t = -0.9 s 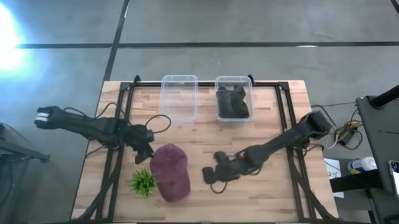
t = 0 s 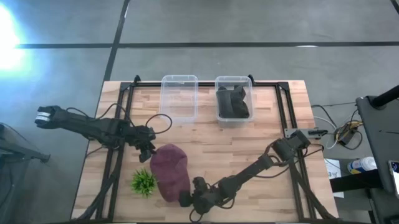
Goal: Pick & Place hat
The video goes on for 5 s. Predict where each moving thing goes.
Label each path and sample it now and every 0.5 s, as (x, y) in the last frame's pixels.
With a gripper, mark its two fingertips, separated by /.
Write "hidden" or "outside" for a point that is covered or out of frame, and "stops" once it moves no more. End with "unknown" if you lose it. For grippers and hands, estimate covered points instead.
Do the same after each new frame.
maroon cap: (170, 172) (169, 169) (168, 157) (177, 132) (188, 103) (186, 96) (183, 101) stops
robot's left gripper: (156, 148)/(157, 152) (158, 153)/(158, 157) (161, 159)/(161, 163) (162, 154)/(161, 157) (152, 109)/(153, 113) (148, 103)/(151, 109) (150, 104)/(153, 110) (152, 114)/(152, 122) (154, 128)/(150, 136) (156, 135)/(152, 142) (159, 138)/(155, 145)
robot's right gripper: (178, 200)/(185, 200) (174, 192)/(181, 192) (176, 171)/(178, 170) (190, 153)/(190, 153) (202, 109)/(202, 109) (193, 104)/(193, 104) (191, 91)/(196, 88) (222, 112)/(225, 106) (258, 117)/(258, 111) (262, 126)/(261, 120) (257, 131)/(257, 125)

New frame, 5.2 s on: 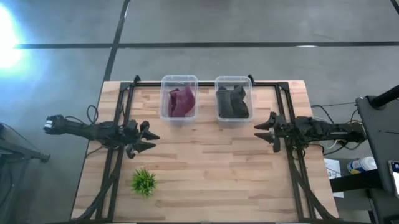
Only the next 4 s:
robot's left gripper: (159, 138)/(155, 145) (156, 129)/(155, 137) stops
robot's right gripper: (254, 134)/(254, 128) (251, 137)/(251, 131) (251, 137)/(251, 131) (251, 137)/(251, 131) (256, 143)/(254, 136) (256, 143)/(253, 135) (253, 145)/(250, 137) stops

